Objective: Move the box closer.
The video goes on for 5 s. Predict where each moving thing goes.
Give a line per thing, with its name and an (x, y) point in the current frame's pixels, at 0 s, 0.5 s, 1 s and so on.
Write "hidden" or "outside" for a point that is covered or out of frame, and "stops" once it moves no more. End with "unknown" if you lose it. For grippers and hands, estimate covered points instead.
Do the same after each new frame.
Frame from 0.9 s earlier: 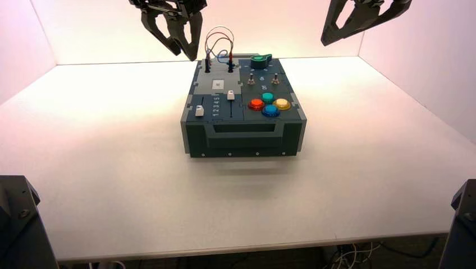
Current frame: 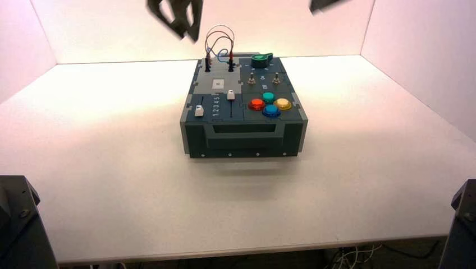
dark control box with buttons: (243, 108) (243, 108) (243, 108) (243, 108) (243, 108) (240, 120) (236, 131) (233, 143) (230, 147) (228, 150) (227, 151)
robot's left gripper: (183, 27) (191, 7) (201, 27) (205, 37) (207, 54) (200, 55) (201, 67) (197, 71) (193, 67) (177, 3) (172, 2)
robot's right gripper: outside (284, 13) (269, 30) (271, 47) (268, 52) (270, 55) (272, 63) (271, 69) (269, 70) (297, 4) outside

